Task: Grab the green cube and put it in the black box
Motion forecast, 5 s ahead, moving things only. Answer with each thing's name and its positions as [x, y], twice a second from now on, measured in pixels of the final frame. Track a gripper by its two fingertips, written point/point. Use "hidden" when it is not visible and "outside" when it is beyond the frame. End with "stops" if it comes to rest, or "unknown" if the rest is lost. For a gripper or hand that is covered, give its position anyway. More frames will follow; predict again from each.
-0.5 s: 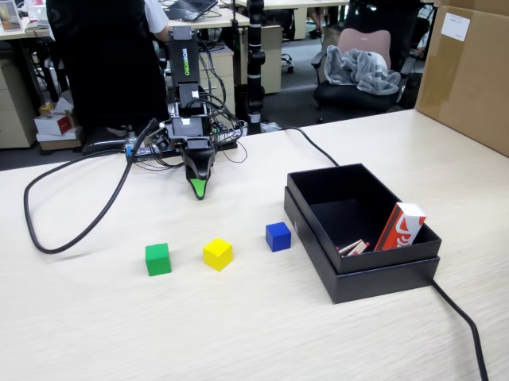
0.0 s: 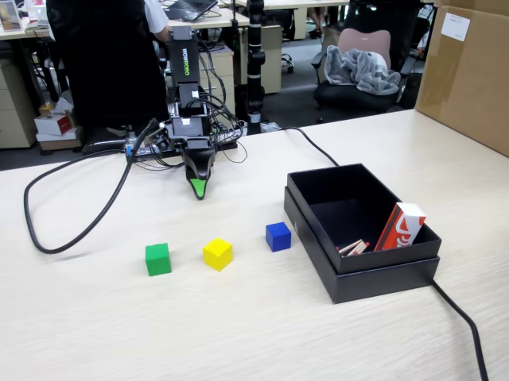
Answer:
green cube: [158, 260] [158, 260] [158, 260] [158, 260] [158, 260] [158, 260] [158, 260] [159, 258] [178, 237] [270, 164] [329, 170]
robot gripper: [200, 198]/[203, 179] [200, 198]/[203, 179] [200, 198]/[203, 179] [200, 198]/[203, 179] [185, 213]/[183, 205] [170, 228]/[163, 231] [157, 242]/[147, 256] [158, 252]/[150, 272] [177, 241]/[176, 251] [265, 174]/[274, 174] [324, 178]/[339, 182]

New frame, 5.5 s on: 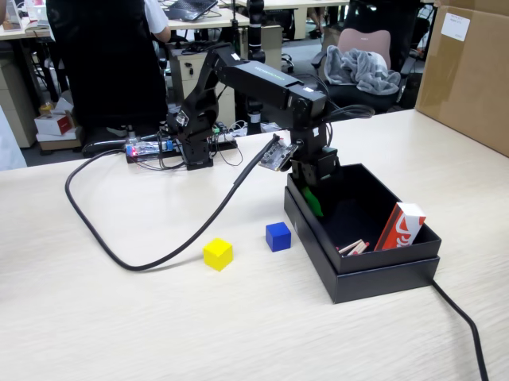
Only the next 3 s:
green cube: [322, 205] [324, 215] stops
robot gripper: [317, 212]/[328, 214] [313, 211]/[337, 196] [273, 171]/[292, 158] [230, 174]/[240, 162] [210, 189]/[215, 176] [209, 194]/[212, 176] [207, 198]/[208, 176]

